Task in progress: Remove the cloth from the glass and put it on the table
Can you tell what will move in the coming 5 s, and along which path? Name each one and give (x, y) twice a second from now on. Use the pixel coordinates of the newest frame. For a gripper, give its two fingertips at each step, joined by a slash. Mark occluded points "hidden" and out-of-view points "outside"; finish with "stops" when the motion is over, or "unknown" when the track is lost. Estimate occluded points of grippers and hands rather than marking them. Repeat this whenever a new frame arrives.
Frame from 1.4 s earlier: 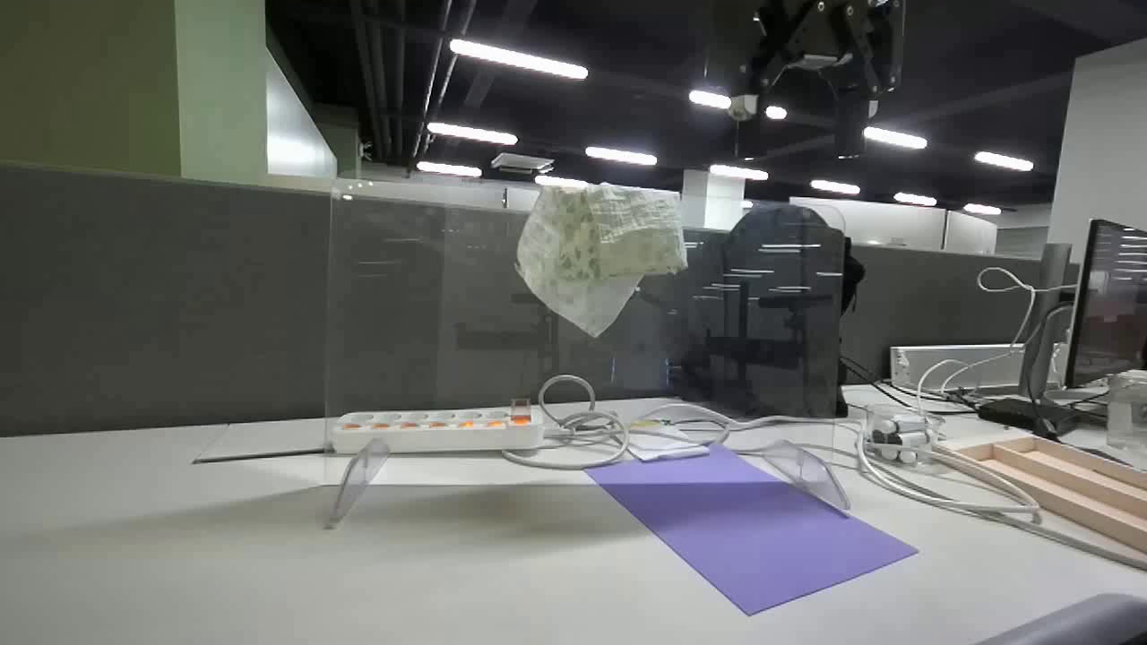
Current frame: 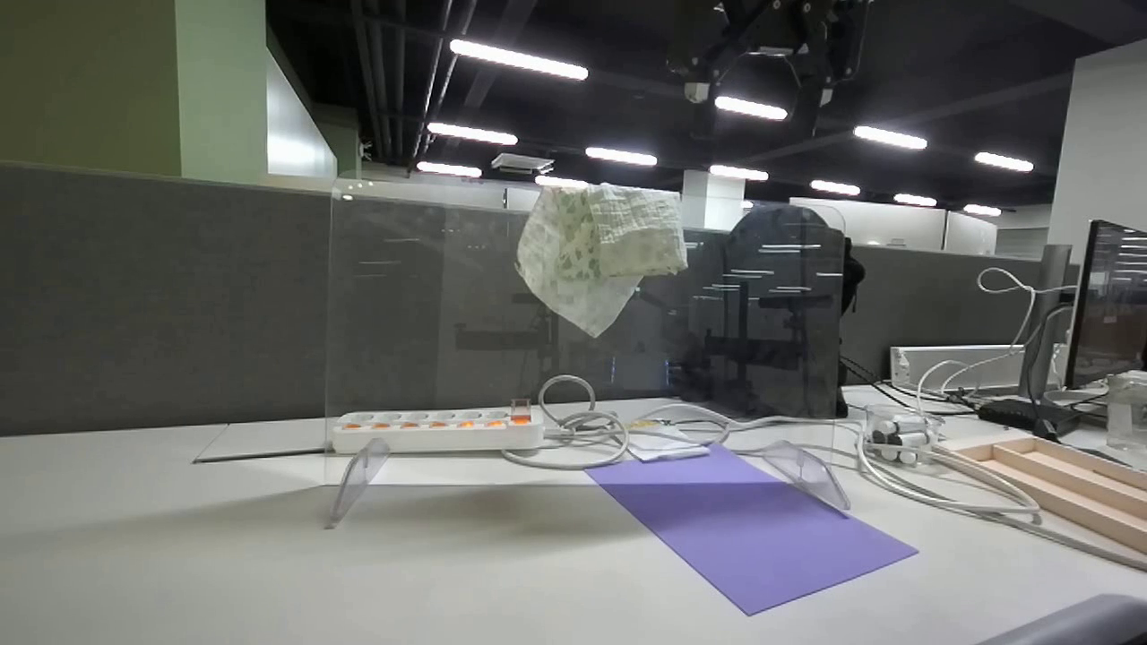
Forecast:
gripper: (793, 134)/(705, 133) (774, 123)/(692, 121) (772, 122)/(698, 111) (767, 121)/(694, 109) (767, 123)/(694, 112) (754, 173)/(685, 165) (723, 206)/(660, 197) (694, 222)/(635, 211) (693, 224)/(640, 218) (676, 232)/(652, 229) (660, 240)/(659, 240)

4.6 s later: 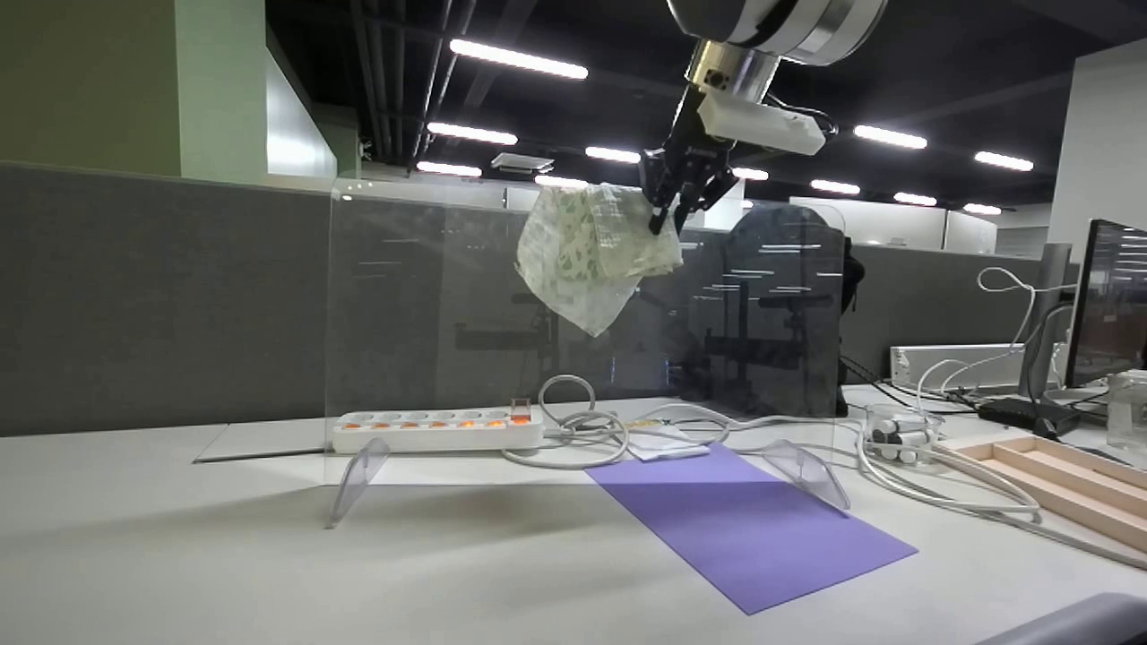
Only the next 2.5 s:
white cloth with green pattern: (597, 249) (599, 249) (606, 251) (643, 303) (704, 452) (730, 551)
gripper: (672, 232)/(654, 230) (660, 242)/(659, 242) (673, 269)/(672, 269) (721, 334)/(720, 334) (765, 378)/(764, 378) (775, 366)/(753, 370)

